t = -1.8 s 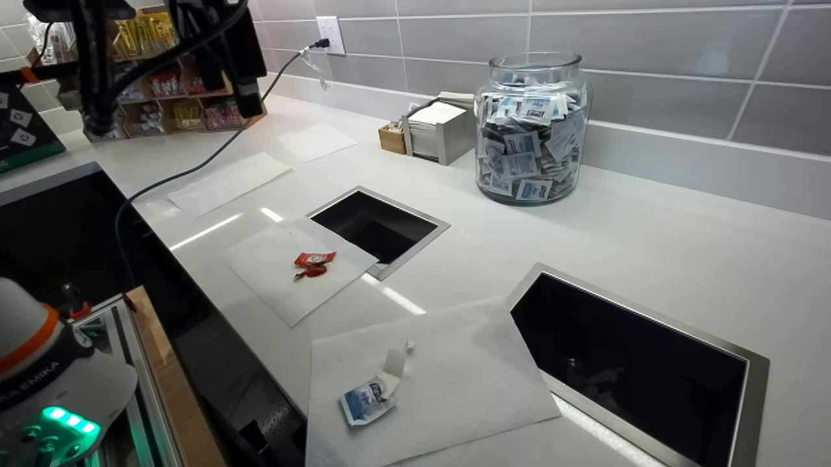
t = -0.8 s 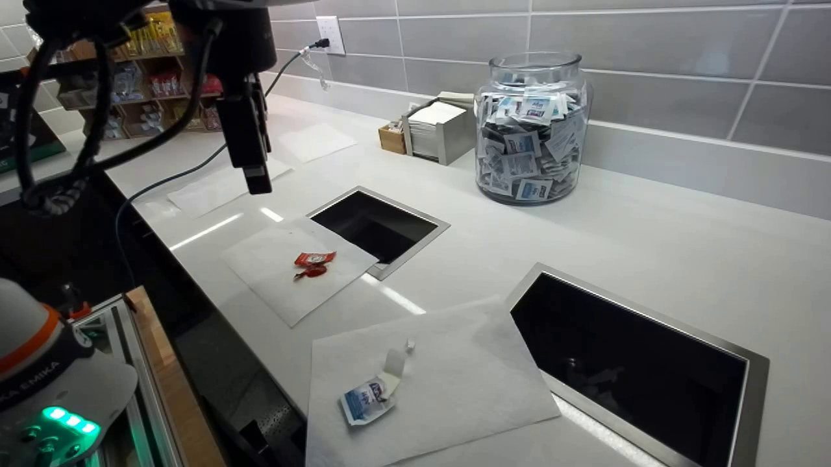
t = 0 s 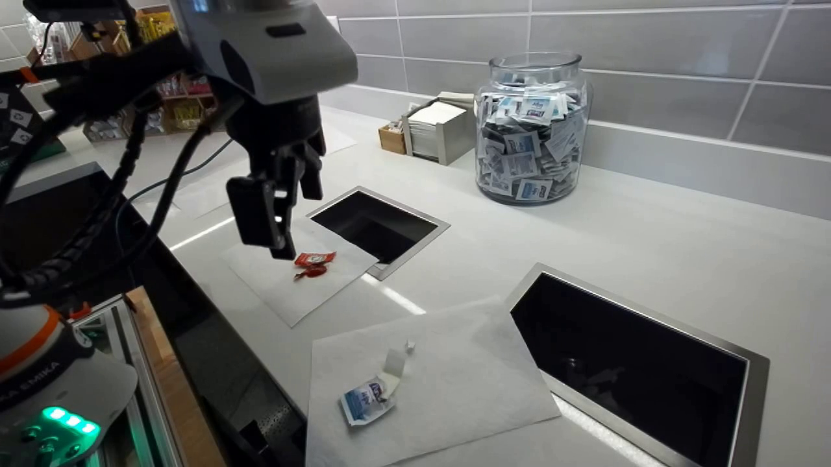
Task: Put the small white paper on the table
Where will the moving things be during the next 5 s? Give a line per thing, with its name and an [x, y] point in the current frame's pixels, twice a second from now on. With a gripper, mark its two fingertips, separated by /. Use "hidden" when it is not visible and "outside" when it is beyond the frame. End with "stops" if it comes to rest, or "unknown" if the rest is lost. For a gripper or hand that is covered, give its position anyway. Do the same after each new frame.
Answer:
small white paper: [392, 371] [392, 371] [392, 371] [392, 371] [392, 372] [392, 376] [391, 381] [390, 385] stops
blue and white wipe packet: [367, 402] [367, 402] [367, 402] [367, 402] [367, 402] [367, 403] [367, 403] [367, 409] [365, 420] stops
tiny torn wrapper scrap: [410, 346] [410, 346] [410, 346] [410, 346] [410, 346] hidden hidden hidden [413, 363] stops
gripper: [286, 258]/[312, 203] [318, 301]/[352, 245] [361, 323]/[395, 269] [374, 343]/[407, 292] [378, 361]/[410, 311] [378, 377]/[410, 328] [385, 382]/[406, 347] [400, 368]/[403, 363] [410, 356]/[410, 355] [406, 363]/[418, 341] [385, 380]/[414, 329]

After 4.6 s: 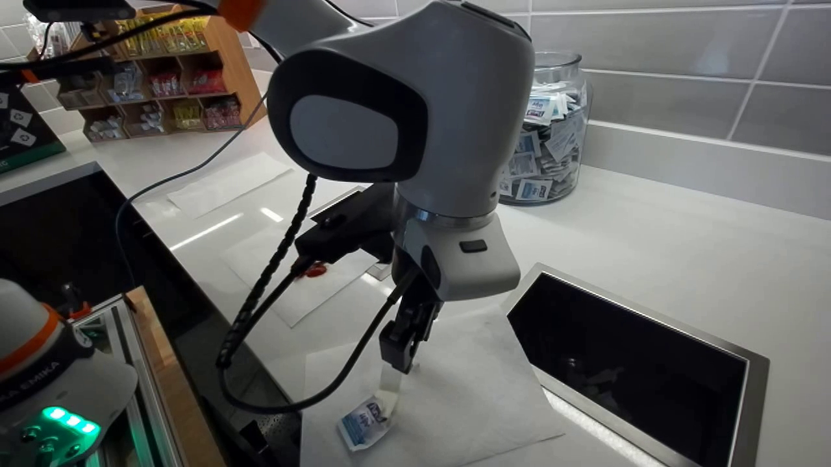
small white paper: [388, 388] [388, 388] [388, 388] [388, 388] [392, 388] [400, 374] [402, 342] [405, 310] [410, 279] [438, 254] [454, 252]
gripper: [402, 369]/[419, 340] [381, 381]/[411, 329] [372, 392]/[400, 345] [375, 393]/[392, 363] [383, 380]/[384, 379] [394, 357]/[394, 356] [399, 313]/[399, 312] [391, 292]/[391, 291] [397, 267]/[397, 266] [425, 243]/[425, 243] [441, 245]/[441, 244]

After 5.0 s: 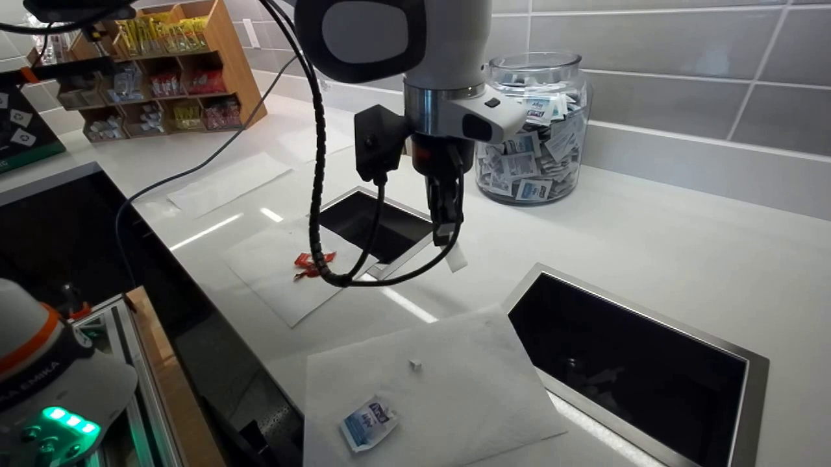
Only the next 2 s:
gripper: [441, 245]/[441, 244] [446, 257]/[440, 244] [455, 257]/[439, 225] [453, 249]/[436, 213] [411, 236]/[409, 192]

